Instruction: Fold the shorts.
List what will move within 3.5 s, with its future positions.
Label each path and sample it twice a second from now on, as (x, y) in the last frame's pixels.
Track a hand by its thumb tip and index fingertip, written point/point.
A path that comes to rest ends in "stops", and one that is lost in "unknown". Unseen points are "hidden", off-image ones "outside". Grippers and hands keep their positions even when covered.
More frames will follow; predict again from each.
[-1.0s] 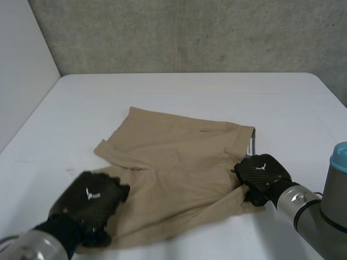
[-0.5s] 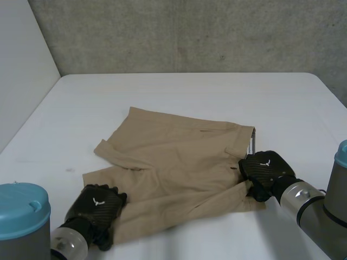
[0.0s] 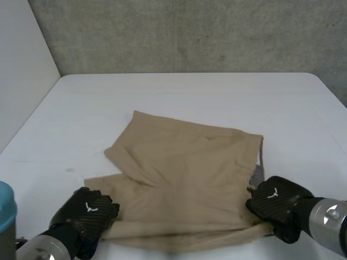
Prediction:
khaki shorts: (183, 184) (185, 171) (188, 157) (196, 151) (210, 155) (190, 152) (189, 162) (189, 164)
left black robot hand: (107, 226)/(117, 209) (114, 192)/(124, 162) (120, 158)/(130, 115) (124, 144)/(133, 93) (125, 160)/(130, 108) (124, 159)/(128, 107) (166, 138)/(177, 84) (163, 181)/(164, 138)
right black robot hand: (261, 220)/(249, 205) (262, 199)/(249, 173) (263, 178)/(249, 140) (271, 158)/(258, 121) (290, 141)/(281, 123) (164, 130)/(151, 131) (217, 136)/(204, 88) (217, 176)/(199, 140)

